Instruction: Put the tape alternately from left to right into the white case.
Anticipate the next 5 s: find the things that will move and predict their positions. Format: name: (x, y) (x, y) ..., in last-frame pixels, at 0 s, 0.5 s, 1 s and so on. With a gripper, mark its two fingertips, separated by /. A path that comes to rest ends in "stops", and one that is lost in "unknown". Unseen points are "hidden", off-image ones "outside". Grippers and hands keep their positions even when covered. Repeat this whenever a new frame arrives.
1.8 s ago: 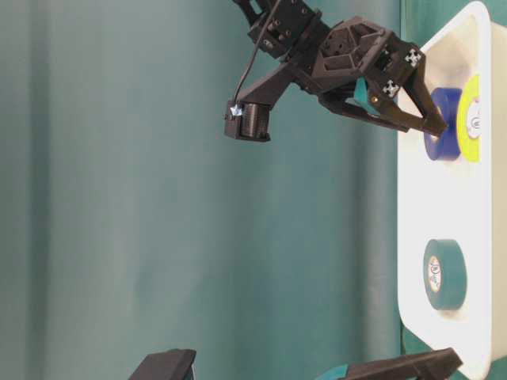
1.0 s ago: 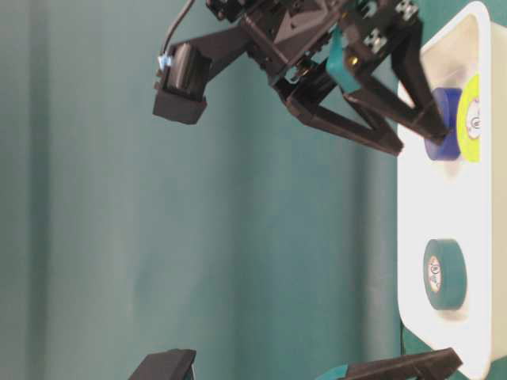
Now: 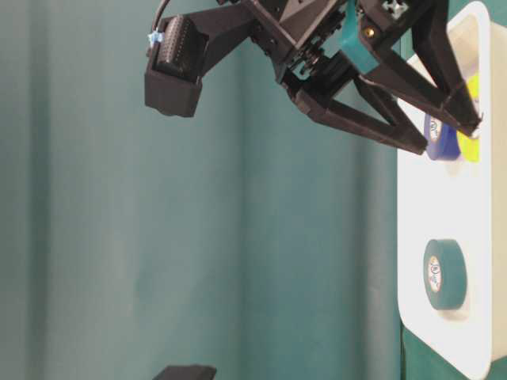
white tape roll: hidden hidden hidden hidden hidden hidden hidden hidden hidden (406, 375) (421, 333)
right gripper: (476, 131)/(424, 150) (481, 126)/(429, 147) (482, 124)/(431, 146) stops

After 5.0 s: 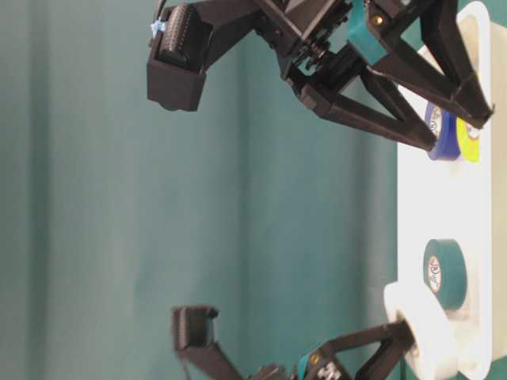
white tape roll: (421, 331) (439, 296) (449, 283) (459, 282) (469, 281) stops
right gripper: (486, 123)/(433, 147) (489, 119)/(436, 144) (491, 118)/(437, 144) (491, 118)/(437, 144) (491, 119)/(437, 144) (491, 118)/(438, 144) (491, 118)/(438, 143) (492, 118)/(438, 143) (493, 117)/(439, 143) (497, 116)/(443, 143) (505, 96)/(461, 132)
left gripper: (404, 325)/(412, 330) (422, 290)/(429, 294) (435, 275)/(442, 279) (438, 273)/(444, 277) (432, 271)/(439, 275) (433, 282)/(450, 289) (454, 314)/(484, 331) (488, 346)/(505, 368) (504, 368)/(505, 378) (505, 376)/(505, 378) (505, 377)/(505, 378)

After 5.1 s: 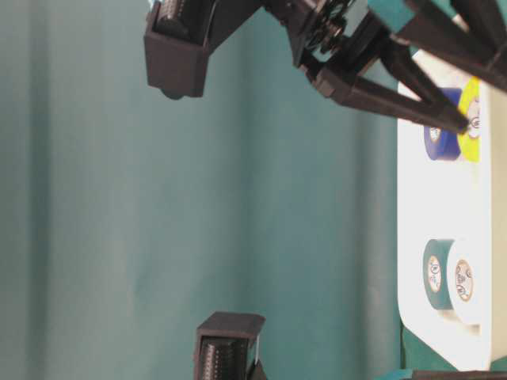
black tape roll: hidden hidden hidden hidden hidden hidden (504, 115) (451, 156) (416, 183) (407, 199) (416, 196)
right gripper: (505, 91)/(466, 130) (505, 58)/(500, 101) (505, 58)/(505, 96) (505, 78)/(505, 105) (505, 89)/(505, 101) (505, 99)/(505, 109) (503, 120)/(492, 132) (439, 156)/(429, 165) (407, 182)/(400, 187) (400, 197)/(393, 200) (409, 194)/(402, 197)

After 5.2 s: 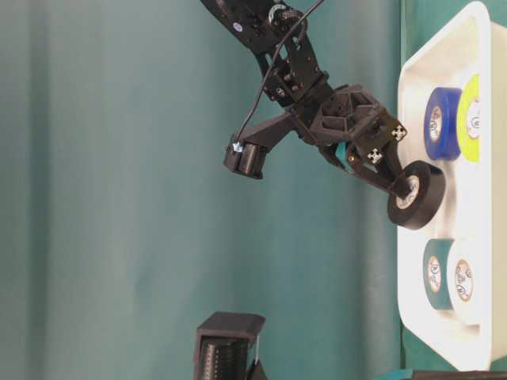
black tape roll: (417, 195) (429, 193) (441, 192) stops
right gripper: (410, 192)/(402, 196) (416, 194)/(409, 195) (423, 195)/(416, 195) (420, 183)/(395, 184) (432, 162)/(395, 169) (460, 135)/(417, 153) (488, 109)/(439, 138) (501, 97)/(450, 129) (505, 89)/(456, 123) (505, 80)/(464, 116) (505, 73)/(470, 109)

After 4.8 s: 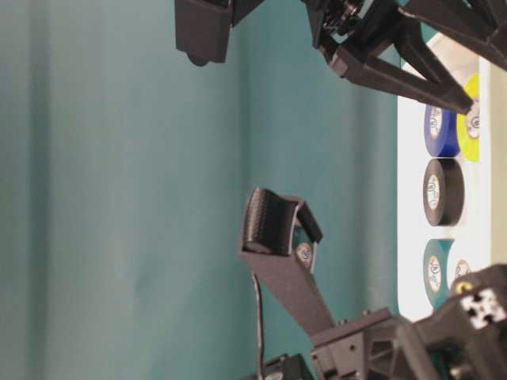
red tape roll: hidden hidden hidden hidden hidden hidden hidden (482, 266) (434, 227) (440, 208) (453, 199)
left gripper: outside outside outside outside outside outside outside (466, 268)/(474, 272) (420, 230)/(426, 233) (430, 213)/(436, 215) (441, 204)/(447, 206)

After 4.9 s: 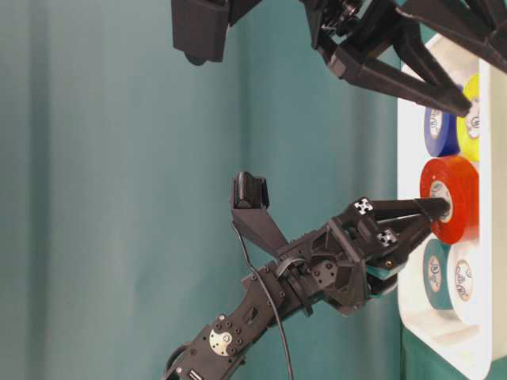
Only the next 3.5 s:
red tape roll: (451, 199) (459, 197) (465, 196) stops
right gripper: (505, 75)/(467, 112) (505, 75)/(467, 112) (505, 75)/(467, 112) (505, 75)/(468, 112) (505, 75)/(468, 112) (505, 60)/(456, 100) (494, 41)/(444, 83) (494, 41)/(444, 83)
left gripper: (443, 204)/(449, 206) (436, 204)/(443, 206) (434, 213)/(442, 216) (449, 254)/(468, 262) (465, 295)/(494, 308) (498, 324)/(505, 357) (505, 338)/(505, 377) (503, 343)/(505, 378)

